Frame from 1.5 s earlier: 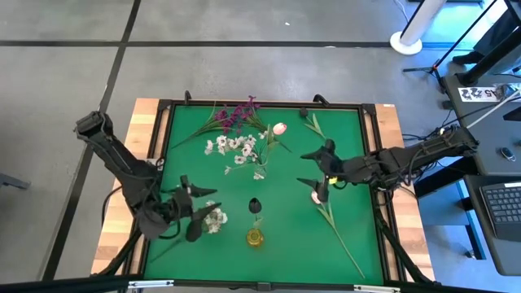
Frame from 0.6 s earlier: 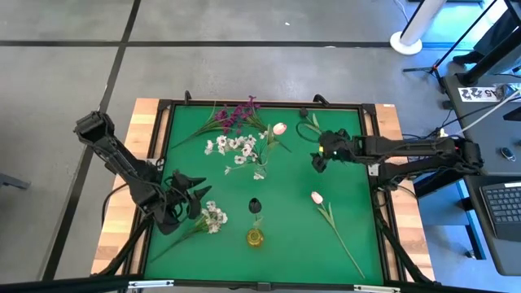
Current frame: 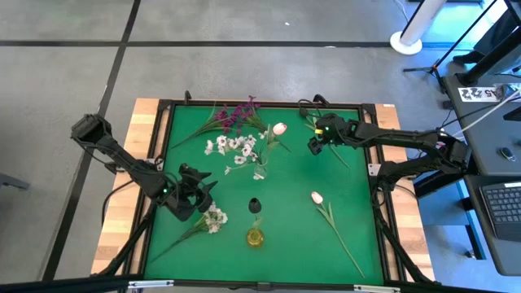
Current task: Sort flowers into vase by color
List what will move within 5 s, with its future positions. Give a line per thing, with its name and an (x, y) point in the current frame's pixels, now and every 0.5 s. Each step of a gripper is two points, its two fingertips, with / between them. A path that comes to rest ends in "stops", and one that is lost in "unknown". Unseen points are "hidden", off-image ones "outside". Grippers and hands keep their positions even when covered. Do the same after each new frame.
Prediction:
black tulip: (322, 136) (322, 136) (322, 136) (322, 136) (322, 136) (320, 143) (324, 119) (319, 141) (311, 174) (295, 195) (279, 216)
robot's left gripper: (212, 175)/(218, 182) (227, 184)/(229, 193) (220, 179)/(220, 188) (220, 178)/(220, 187) stops
robot's right gripper: (311, 139)/(323, 130) (317, 134)/(329, 126) (315, 135)/(327, 128) (313, 136)/(322, 131) (316, 138)/(320, 135) (317, 140)/(318, 140) (319, 122)/(319, 121) (324, 136)/(324, 136) (302, 185)/(302, 185) (281, 219)/(281, 218) (271, 231)/(271, 230)

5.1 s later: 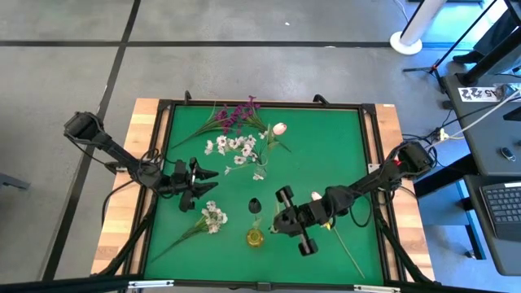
black tulip: (276, 220) (264, 220) (254, 224) (246, 233) (239, 240) stops
pink tulip: (335, 229) (335, 229) (335, 229) (335, 229) (335, 229) (335, 229) (335, 229) (335, 229) (336, 227) (329, 222) (299, 191)
robot's right gripper: (271, 231)/(271, 230) (265, 228)/(265, 227) (250, 229)/(250, 229) (248, 234)/(246, 225) (258, 239)/(254, 218) (291, 225)/(291, 207) (318, 216)/(326, 203) (324, 219)/(333, 208) (325, 216)/(333, 207) (319, 211)/(320, 210) (289, 185)/(290, 184)

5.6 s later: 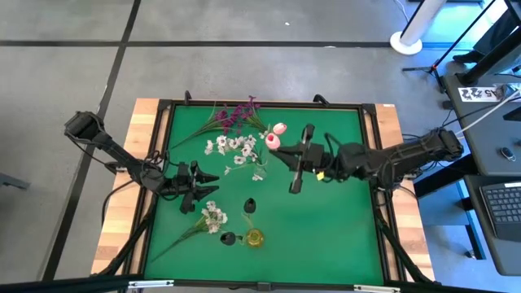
pink tulip: (274, 155) (266, 141) (265, 141) (263, 147) (259, 156) (256, 165) stops
robot's left gripper: (219, 179)/(218, 188) (219, 179)/(218, 188) (219, 179)/(218, 188) (219, 179)/(218, 188) (217, 181)/(215, 190) (213, 191)/(212, 202) (207, 209)/(208, 219) (193, 218)/(195, 228) (193, 220)/(196, 231) (189, 227)/(193, 238) (188, 227)/(192, 237)
robot's right gripper: (270, 149)/(270, 149) (263, 133)/(263, 132) (265, 131)/(265, 131) (263, 142)/(264, 138) (263, 149)/(266, 132) (279, 154)/(280, 133) (287, 164)/(287, 141) stops

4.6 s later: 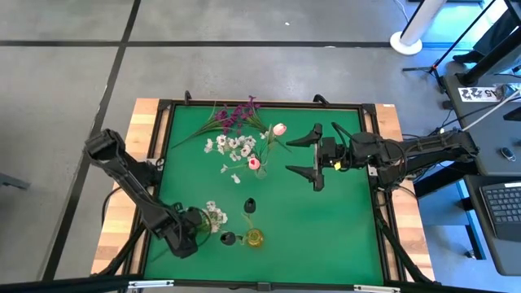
white flower bunch: (198, 228) (198, 227) (203, 217) (208, 207) (213, 196) (216, 173) (227, 144) (236, 144) (238, 144) (248, 146) (265, 148)
robot's left gripper: (189, 227)/(193, 238) (188, 227)/(192, 235) (195, 226)/(195, 227) (204, 218)/(204, 219) (216, 206)/(216, 206) (229, 180)/(229, 180) (242, 155)/(242, 156) (250, 157)/(250, 158) (250, 158)/(250, 159) (252, 157)/(252, 159) (240, 148)/(240, 161)
robot's right gripper: (286, 166)/(286, 144) (286, 166)/(286, 144) (284, 166)/(286, 144) (284, 166)/(286, 144) (285, 167)/(285, 145) (285, 167)/(285, 145) (291, 166)/(287, 142) (256, 173)/(253, 149) (247, 169)/(246, 156) (247, 163)/(247, 162) (254, 157)/(254, 156)

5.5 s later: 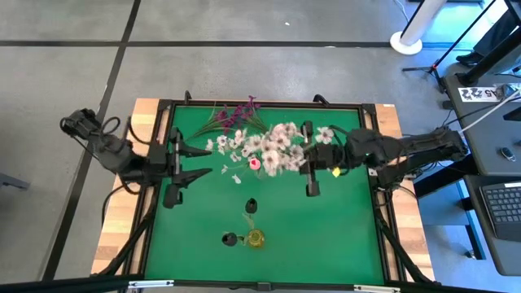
white flower bunch: (282, 151) (282, 144) (283, 137) (278, 135) (266, 139) (260, 148) (260, 155) stops
white flower bunch: (237, 152) (237, 152) (237, 152) (237, 153) (238, 154) (239, 159) (239, 167) stops
robot's left gripper: (210, 153)/(211, 168) (207, 152)/(210, 164) (206, 157)/(207, 168) (207, 160)/(208, 171) (207, 160)/(208, 171) (208, 161)/(209, 172) (208, 159)/(209, 169) (205, 151)/(209, 160) (203, 157)/(208, 165) (197, 138)/(205, 142) (203, 124)/(210, 130)
robot's right gripper: (274, 159)/(274, 158) (291, 142)/(291, 141) (277, 143)/(277, 142) (267, 143)/(267, 142) (261, 148)/(261, 146) (260, 155)/(261, 148) (265, 168)/(266, 153) (273, 168)/(274, 151) (291, 163)/(291, 146) stops

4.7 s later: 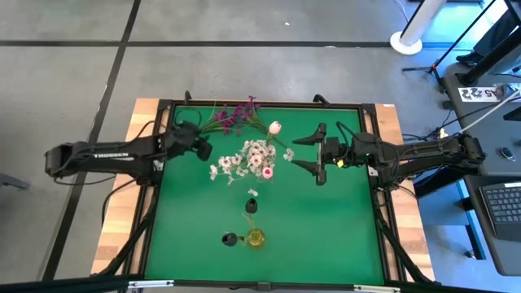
purple flower bunch: (210, 126) (210, 126) (210, 126) (210, 124) (207, 117) (206, 118) (204, 118) (218, 127) (243, 140) (260, 151) (265, 155)
robot's left gripper: (203, 131)/(210, 136) (200, 125)/(207, 131) (194, 131)/(200, 137) (199, 139)/(200, 139) (203, 128)/(203, 128) (191, 121)/(191, 121) (211, 138)/(211, 138) (243, 165)/(243, 165) (253, 169)/(253, 169) (254, 168)/(254, 168) (261, 175)/(261, 175)
robot's right gripper: (292, 160)/(293, 142) (292, 163)/(292, 145) (292, 166)/(292, 148) (292, 167)/(291, 150) (293, 164)/(292, 146) (296, 161)/(294, 143) (298, 161)/(293, 142) (283, 175)/(278, 151) (261, 176)/(258, 152) stops

